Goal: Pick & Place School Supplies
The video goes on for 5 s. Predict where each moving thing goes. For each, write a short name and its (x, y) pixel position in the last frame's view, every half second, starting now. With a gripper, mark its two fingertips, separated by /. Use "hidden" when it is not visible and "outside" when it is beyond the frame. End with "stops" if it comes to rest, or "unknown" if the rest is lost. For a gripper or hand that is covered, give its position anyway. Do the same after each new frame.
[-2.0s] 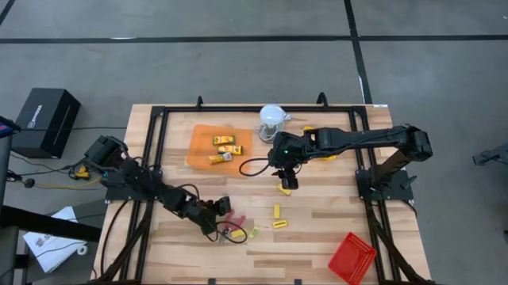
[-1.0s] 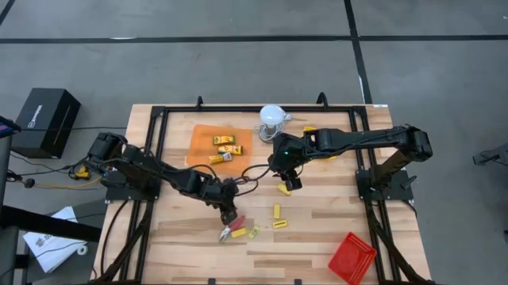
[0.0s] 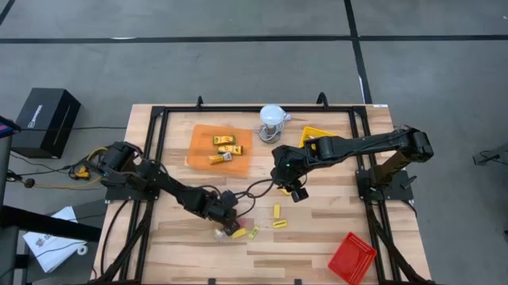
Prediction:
pink-handled pliers: (230, 226) (229, 199) (224, 181) (201, 199) (204, 214) (209, 220) (213, 211) (206, 180) (214, 171) stops
robot's left gripper: (230, 214)/(233, 217) (239, 194)/(240, 196) (226, 170)/(226, 173) (194, 191)/(193, 194) (198, 210)/(197, 213) (200, 222)/(199, 224) (212, 203)/(211, 206) (203, 168)/(203, 171) (213, 158)/(213, 161) stops
robot's right gripper: (278, 188)/(274, 178) (274, 186)/(270, 177) (256, 185)/(252, 175) (249, 197)/(242, 185) (255, 207)/(245, 196) (261, 213)/(249, 204) (240, 174)/(237, 164) (236, 171)/(234, 159) (234, 170)/(232, 156) (235, 177)/(232, 163) (236, 180)/(232, 163)

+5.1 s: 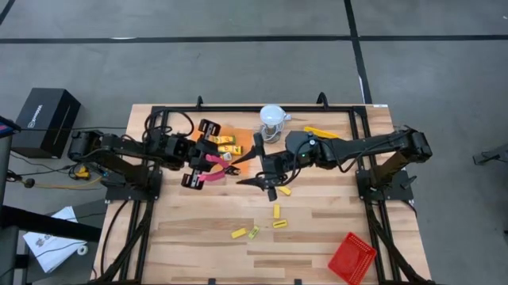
pink-handled pliers: (217, 169) (218, 169) (217, 173) (216, 177) (215, 178) (219, 169) (220, 165) (221, 166) (222, 166) (228, 164) (234, 163)
robot's left gripper: (217, 157)/(217, 160) (221, 158)/(220, 160) (220, 161)/(219, 164) (219, 166)/(218, 169) (215, 172)/(213, 174) (221, 157)/(220, 159) (223, 153)/(222, 155) (223, 153)/(222, 156) (223, 156)/(222, 159) (225, 156)/(223, 162) (229, 157)/(223, 169)
robot's right gripper: (237, 182)/(232, 164) (236, 182)/(232, 165) (239, 188)/(233, 172) (243, 190)/(235, 176) (244, 187)/(236, 174) (232, 175)/(230, 160) (231, 178)/(228, 160) (233, 180)/(229, 162) (231, 170)/(230, 163) stops

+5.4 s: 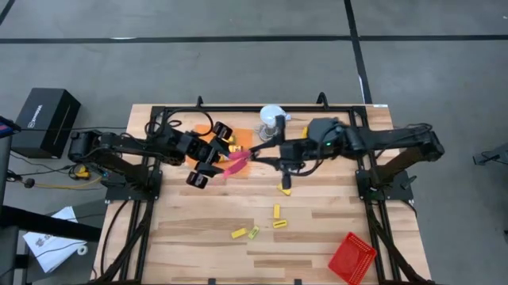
pink-handled pliers: (239, 162) (268, 137) (290, 131) (307, 137) (310, 136) (310, 138) (312, 142) stops
robot's left gripper: (232, 159)/(227, 170) (239, 163)/(235, 172) (238, 179)/(235, 186) (236, 181)/(234, 188) stops
robot's right gripper: (252, 158)/(251, 151) (288, 135)/(289, 129) (306, 137)/(307, 134) (320, 145)/(322, 142) (324, 140)/(326, 138) (320, 149)/(321, 146) (319, 156)/(321, 153) (334, 154)/(336, 152) (338, 155)/(340, 153) (329, 154)/(331, 152) (324, 150)/(326, 148)

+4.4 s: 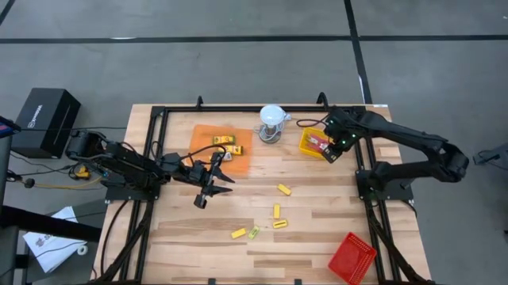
robot's left gripper: (235, 183)/(233, 190) (235, 183)/(233, 190) (235, 183)/(233, 190) (235, 183)/(233, 190) (232, 173)/(231, 180) (202, 162)/(200, 170) (222, 176)/(219, 183) (224, 184)/(224, 184) (227, 179)/(227, 179) (230, 188)/(230, 188) (231, 189)/(230, 189)
robot's right gripper: (330, 154)/(332, 152) (324, 150)/(327, 149) (323, 149)/(326, 147) (322, 151)/(329, 146) (309, 142)/(313, 136) (300, 166)/(297, 157) (267, 211)/(265, 205) (252, 214)/(251, 213) (246, 206)/(246, 206) (262, 219)/(262, 219) (269, 209)/(269, 209)

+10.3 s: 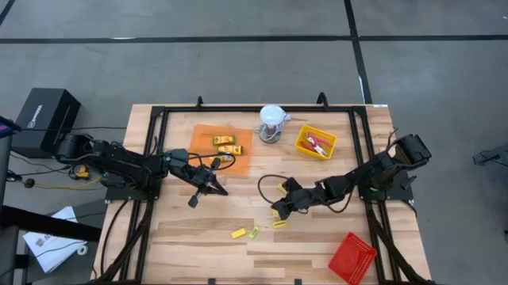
robot's left gripper: (228, 195)/(228, 195) (228, 195)/(228, 195) (228, 195)/(228, 195) (228, 196)/(228, 196) (227, 196)/(227, 197) (227, 198)/(226, 198) (228, 196)/(227, 196) (233, 182)/(232, 186) stops
robot's right gripper: (271, 206)/(274, 204) (271, 212)/(273, 209) (273, 213)/(276, 211) (275, 214)/(279, 212) (278, 215)/(281, 213) (282, 217)/(285, 215) (280, 204)/(283, 201) (278, 195)/(281, 191) (284, 190)/(287, 187) stops

